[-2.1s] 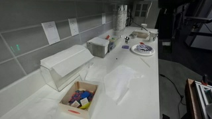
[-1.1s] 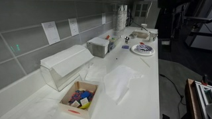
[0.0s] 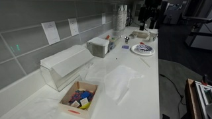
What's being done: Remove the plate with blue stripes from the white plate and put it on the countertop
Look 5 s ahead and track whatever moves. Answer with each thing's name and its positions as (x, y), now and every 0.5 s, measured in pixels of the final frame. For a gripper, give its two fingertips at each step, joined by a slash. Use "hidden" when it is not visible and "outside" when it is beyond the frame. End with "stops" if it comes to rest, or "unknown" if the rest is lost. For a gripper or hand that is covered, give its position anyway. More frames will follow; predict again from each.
gripper: (151, 29)/(142, 31) (150, 35)/(143, 36) (146, 41)/(140, 43) (146, 45)/(140, 48) (146, 46)/(139, 49) (146, 46)/(139, 49) (144, 47)/(137, 50) (142, 48)/(137, 51) (142, 49)/(139, 50) (142, 50)/(139, 52) (141, 51)/(139, 52)

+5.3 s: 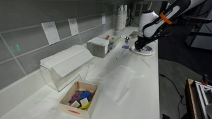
blue striped plate: (144, 48) (144, 48) (144, 48) (142, 47) (139, 45) (136, 46) (133, 46) (127, 48) (122, 50) (120, 51) (120, 51)
gripper: (140, 51)/(139, 51) (141, 50)/(139, 51) (140, 50)/(140, 50) (141, 48)/(140, 48) (139, 47)/(139, 47) (133, 50)/(133, 50) (133, 49)/(133, 50) (125, 52)/(125, 53) (122, 55)/(122, 55) (121, 55)/(121, 55) (119, 53)/(120, 57)

